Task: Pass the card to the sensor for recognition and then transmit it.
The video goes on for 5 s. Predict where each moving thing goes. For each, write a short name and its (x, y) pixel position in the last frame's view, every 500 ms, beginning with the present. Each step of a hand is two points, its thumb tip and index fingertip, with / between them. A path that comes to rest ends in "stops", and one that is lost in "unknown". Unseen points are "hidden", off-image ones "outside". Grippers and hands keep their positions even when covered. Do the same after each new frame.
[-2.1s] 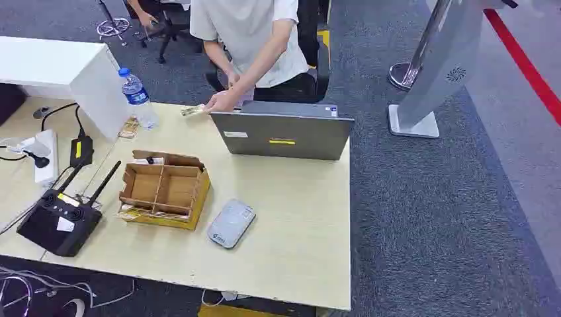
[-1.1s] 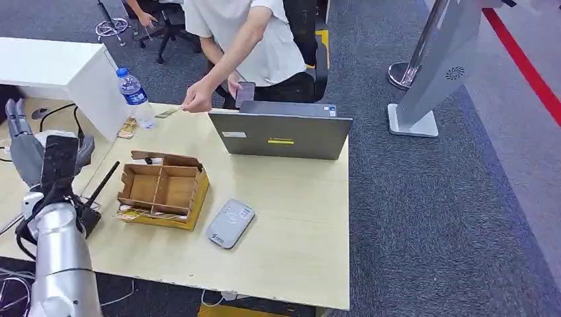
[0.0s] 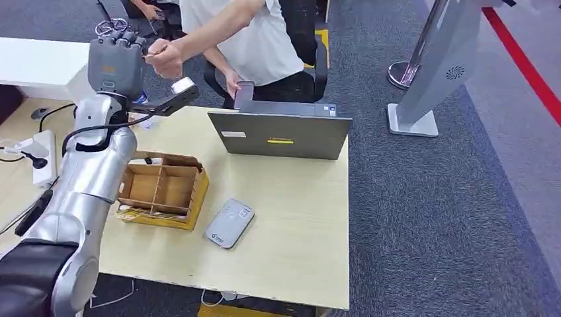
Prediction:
yellow printed card: (139, 57) hidden hidden hidden hidden hidden hidden hidden (163, 58) (187, 96) (210, 122)
robot hand: (136, 60)/(143, 41) (151, 58)/(158, 41) (179, 112)/(186, 95) (207, 166)/(215, 149) (229, 206)/(238, 190) (235, 205)/(245, 191) (201, 118)/(208, 99) (143, 39)/(150, 14) (159, 54)/(163, 6) (173, 112)/(182, 58) (167, 215)/(182, 181)
human hand on the right: (146, 55)/(147, 60) (205, 50)/(204, 57) (234, 70)/(235, 76) (262, 90)/(265, 95) (280, 101)/(283, 107) (273, 93)/(275, 100) (233, 59)/(224, 71) (183, 39)/(149, 60) (172, 54)/(160, 73) (192, 94)/(182, 101) (230, 96)/(224, 102)
human hand on the left: (240, 88)/(233, 98) (238, 87)/(232, 97) (237, 87)/(230, 96) (236, 87)/(228, 94) (234, 88)/(226, 94) stops

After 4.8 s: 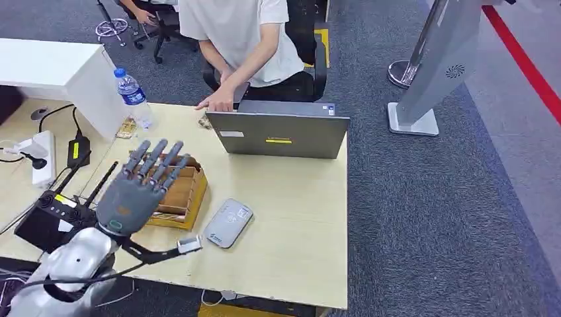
yellow printed card: (168, 215) (168, 215) (168, 215) (168, 215) (168, 215) (168, 215) (155, 187) (141, 158) (121, 99) (113, 70) (115, 72)
robot hand: (173, 194)/(188, 157) (159, 245)/(173, 218) (136, 224)/(142, 195) (143, 208)/(147, 181) (164, 206)/(170, 177) (160, 214)/(166, 198) (148, 188)/(153, 173) (135, 162)/(141, 149) (113, 103)/(119, 89) (105, 73)/(110, 58) (107, 75)/(112, 60)
human hand on the right: (209, 106)/(195, 109) (261, 81)/(266, 91) (273, 95)/(278, 102) (278, 101)/(282, 107) (278, 101)/(282, 107) (278, 101)/(282, 107) (277, 100)/(282, 106) (276, 100)/(281, 106) (210, 82)/(196, 95) (150, 73)/(124, 85) (141, 74)/(114, 81)

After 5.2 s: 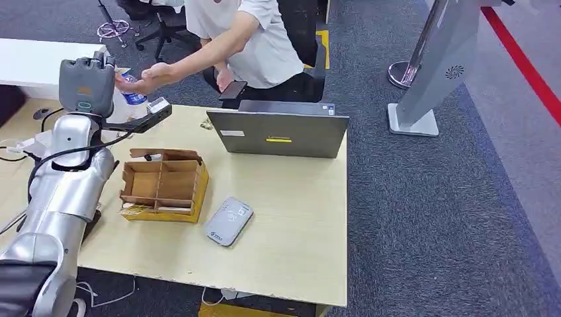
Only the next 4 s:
yellow printed card: (116, 73) (125, 91) (180, 228) (185, 259) (186, 265) hidden hidden hidden hidden
yellow printed card: (133, 209) (130, 212) (131, 220) (138, 240) stops
robot hand: (108, 75)/(112, 60) (67, 130)/(55, 96) (53, 141)/(30, 84) outside outside outside outside outside outside
human hand on the right: (142, 74)/(115, 80) (123, 96)/(117, 91) (130, 109)/(132, 116) (177, 180)/(170, 192) (199, 246)/(192, 261) (191, 249)/(182, 263) (179, 238)/(165, 249) (166, 227)/(148, 236) (162, 231)/(148, 237)

